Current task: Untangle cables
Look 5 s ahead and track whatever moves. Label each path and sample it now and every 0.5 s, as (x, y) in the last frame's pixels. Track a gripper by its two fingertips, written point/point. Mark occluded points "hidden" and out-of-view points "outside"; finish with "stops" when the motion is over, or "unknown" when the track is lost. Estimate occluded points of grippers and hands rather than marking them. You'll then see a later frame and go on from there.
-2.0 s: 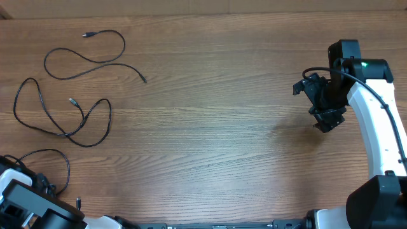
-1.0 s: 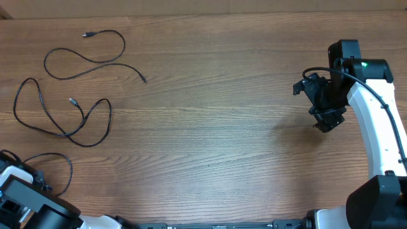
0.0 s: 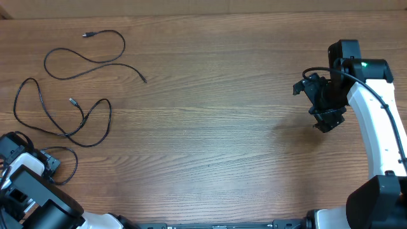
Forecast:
robot's left gripper: (44, 177)/(44, 177) (41, 179)/(61, 156) (28, 167)/(46, 137) (96, 140)/(116, 121) (147, 155)/(172, 155) (146, 192)/(174, 198) (132, 194)/(164, 198) (129, 201)/(161, 199) (132, 176)/(163, 177) (146, 152)/(175, 167) (144, 148)/(174, 166)

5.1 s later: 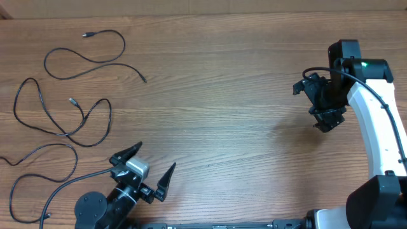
robot's left gripper: (142, 144)/(173, 163) (132, 134)/(166, 149) (118, 133)/(152, 135) (103, 136)/(137, 132) stops
robot's right gripper: (296, 96)/(315, 124) (296, 96)/(315, 124) (296, 95)/(315, 123) (296, 94)/(315, 122) (296, 94)/(315, 122) (296, 94)/(315, 122) (296, 94)/(315, 122) (296, 94)/(315, 122) (296, 94)/(315, 122) (307, 93)/(327, 121) (326, 91)/(345, 123)

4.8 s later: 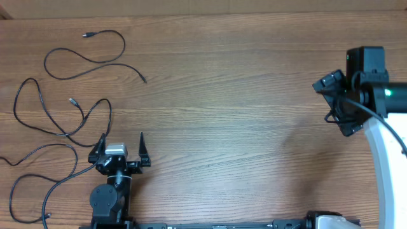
robot's right gripper: (321, 89)/(342, 120) (329, 97)/(349, 128) (327, 101)/(351, 125) (319, 104)/(352, 119) (314, 108)/(350, 116) (307, 120)/(343, 123) (303, 124)/(337, 126) (292, 128)/(324, 126) (288, 130)/(321, 125) stops

